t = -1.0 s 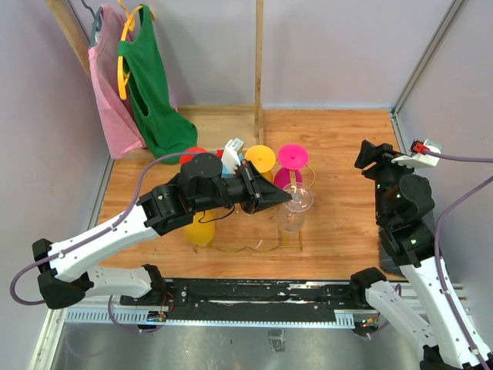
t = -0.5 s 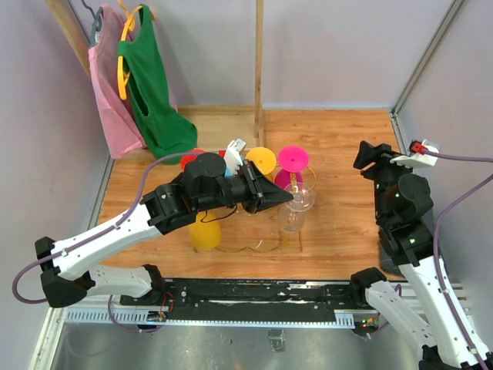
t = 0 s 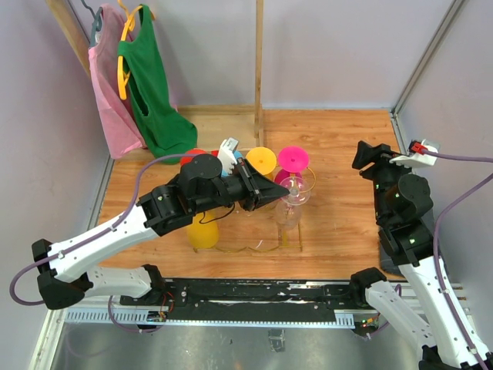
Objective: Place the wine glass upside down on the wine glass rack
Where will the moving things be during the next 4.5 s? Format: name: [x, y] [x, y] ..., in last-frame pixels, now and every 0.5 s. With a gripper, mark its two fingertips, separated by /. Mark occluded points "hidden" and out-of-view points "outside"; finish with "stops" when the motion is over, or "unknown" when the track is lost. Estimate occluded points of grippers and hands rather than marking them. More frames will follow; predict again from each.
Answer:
clear wine glass: [291, 203] [291, 204] [292, 206] [290, 209] [291, 210] [291, 213] stops
robot's left gripper: [287, 191]/[288, 190] [287, 192]/[288, 192] [289, 194]/[290, 193] [288, 196]/[290, 194] [286, 197]/[290, 193] [278, 195]/[281, 191] [270, 194]/[274, 190] [217, 178]/[226, 179] [164, 175]/[180, 177] [153, 182]/[169, 183]
robot's right gripper: [362, 141]/[379, 147] [361, 142]/[378, 147] [361, 142]/[378, 147] [359, 142]/[375, 147] [358, 142]/[375, 148] [358, 142]/[375, 148] [354, 142]/[381, 150] [347, 148]/[377, 155] [338, 158]/[369, 162] [337, 162]/[367, 166]

